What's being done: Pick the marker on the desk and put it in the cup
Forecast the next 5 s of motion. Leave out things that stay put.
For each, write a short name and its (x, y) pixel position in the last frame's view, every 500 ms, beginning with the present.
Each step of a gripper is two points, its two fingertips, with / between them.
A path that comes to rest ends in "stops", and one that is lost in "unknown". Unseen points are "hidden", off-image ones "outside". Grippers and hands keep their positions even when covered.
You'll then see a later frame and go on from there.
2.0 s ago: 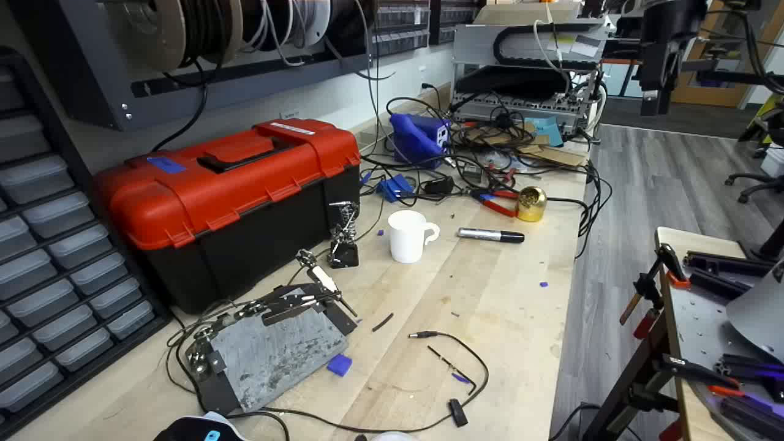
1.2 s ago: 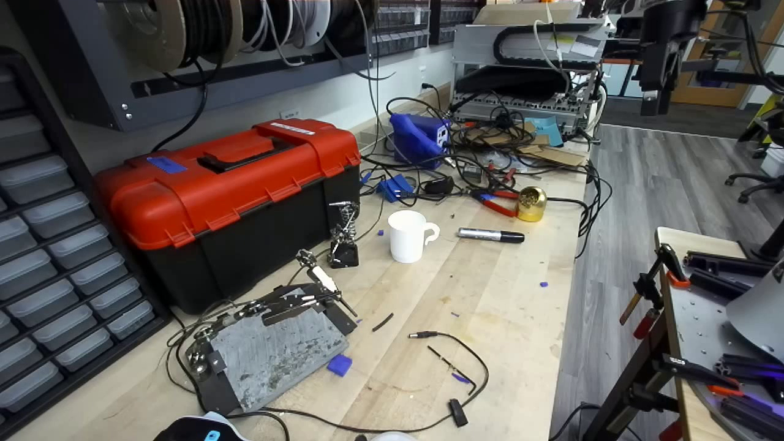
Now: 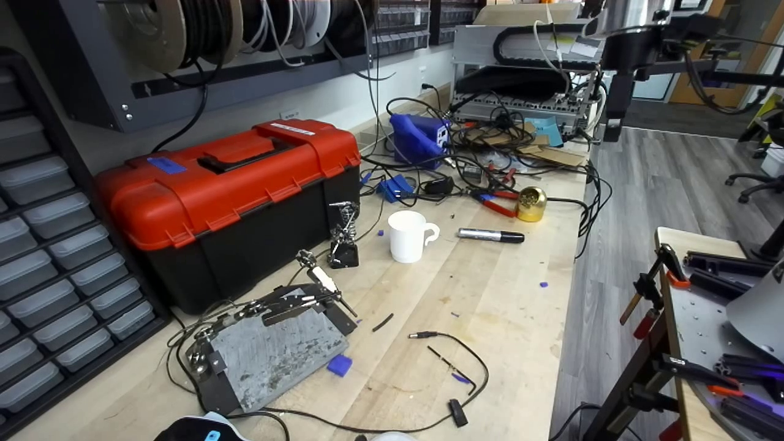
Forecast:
gripper: (615, 133)/(612, 139) (560, 176)/(574, 190) (545, 172)/(568, 187) (536, 156)/(559, 172) (532, 151)/(552, 168) (537, 152)/(548, 170) (538, 153)/(546, 171) (535, 165)/(544, 184) (524, 181)/(532, 200) (515, 189)/(525, 209) (511, 198)/(522, 219)

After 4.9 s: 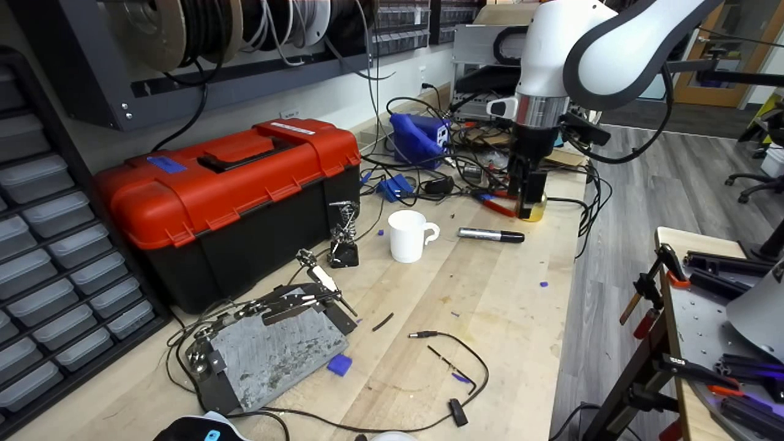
grey marker with black cap: (491, 235) (491, 235) (491, 235) (491, 235) (491, 235) (491, 237) (488, 231) (483, 221) (477, 206) (470, 193) (467, 179)
gripper: (512, 196)/(522, 216) (510, 205)/(521, 226) (507, 216)/(519, 238) (508, 222)/(520, 244) (509, 229)/(520, 250) (508, 235)/(513, 246) (504, 231)/(507, 237) (500, 220)/(503, 226) (492, 203)/(495, 208) (489, 190)/(492, 195) (486, 172)/(489, 176)

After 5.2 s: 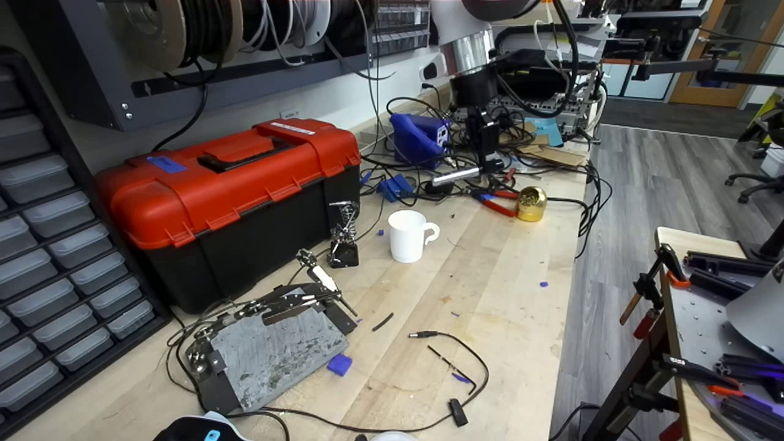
grey marker with black cap: (466, 174) (460, 180) (440, 179) (435, 176) (433, 173) (435, 174) (438, 180) (439, 184) (435, 189) (433, 192) (431, 198)
gripper: (486, 168)/(490, 172) (481, 174)/(485, 176) (457, 172)/(462, 175) (453, 166)/(458, 169) (450, 160)/(455, 163) (450, 162)/(456, 164) (451, 167)/(458, 169) (450, 169)/(457, 171) (447, 175)/(453, 176) (445, 178)/(452, 179) (443, 184)/(449, 185)

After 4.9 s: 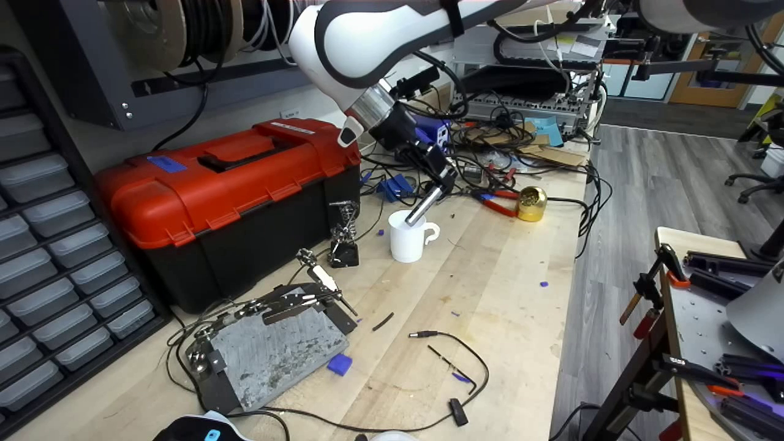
grey marker with black cap: (431, 197) (428, 200) (428, 201) (429, 199) (431, 193) (429, 190) (426, 192) (426, 197) (424, 207) (415, 219) (408, 229)
white mug: (410, 236) (410, 236) (407, 238) (398, 243) (403, 243) (404, 246) (404, 246) (404, 246) (404, 246) (400, 246) (397, 246)
gripper: (443, 184)/(450, 185) (439, 186)/(446, 187) (436, 189)/(443, 190) (436, 185)/(444, 186) (438, 175)/(446, 175) (435, 172)/(443, 173) (432, 171)/(441, 172) (433, 176)/(442, 176) (431, 185)/(440, 185) (419, 186)/(441, 185) (406, 174)/(437, 175)

